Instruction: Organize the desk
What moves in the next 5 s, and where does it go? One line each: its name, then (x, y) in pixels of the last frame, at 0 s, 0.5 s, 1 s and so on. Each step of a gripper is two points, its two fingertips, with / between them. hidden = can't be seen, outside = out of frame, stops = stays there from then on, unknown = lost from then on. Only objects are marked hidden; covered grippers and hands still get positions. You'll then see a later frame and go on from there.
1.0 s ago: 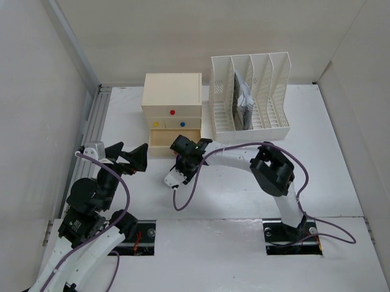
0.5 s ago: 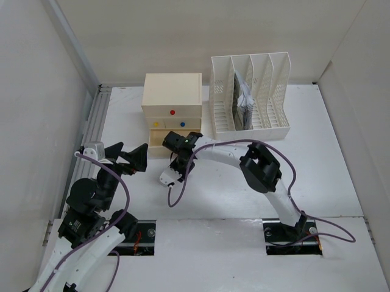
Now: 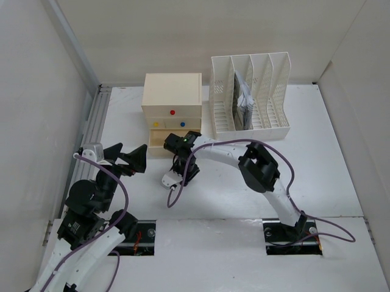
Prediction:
robot's right gripper: (190, 181)/(185, 177) (190, 182)/(187, 179) (173, 151)/(172, 146) (180, 138)/(180, 133) (179, 137)/(179, 136) (176, 167)/(173, 162) (177, 168)/(174, 162) (175, 171)/(171, 165) (177, 171)/(174, 166) (180, 176)/(177, 173) (178, 177)/(176, 173)

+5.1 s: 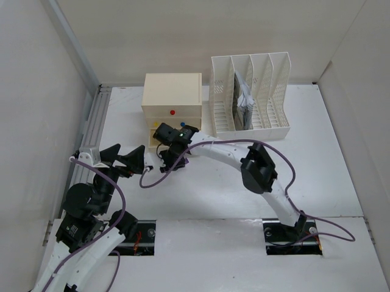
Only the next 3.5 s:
purple and black highlighter: (179, 164) hidden hidden hidden (182, 137) hidden hidden hidden
cream drawer with red knob: (175, 143) (175, 143) (175, 143) (175, 142) (175, 138) (175, 127) stops
robot's right gripper: (174, 170)/(172, 166) (171, 136)/(171, 131) (176, 133)/(176, 133) (174, 157)/(174, 157) (183, 151)/(183, 151) (180, 140)/(180, 140) (179, 133)/(179, 133) (176, 160)/(173, 140)

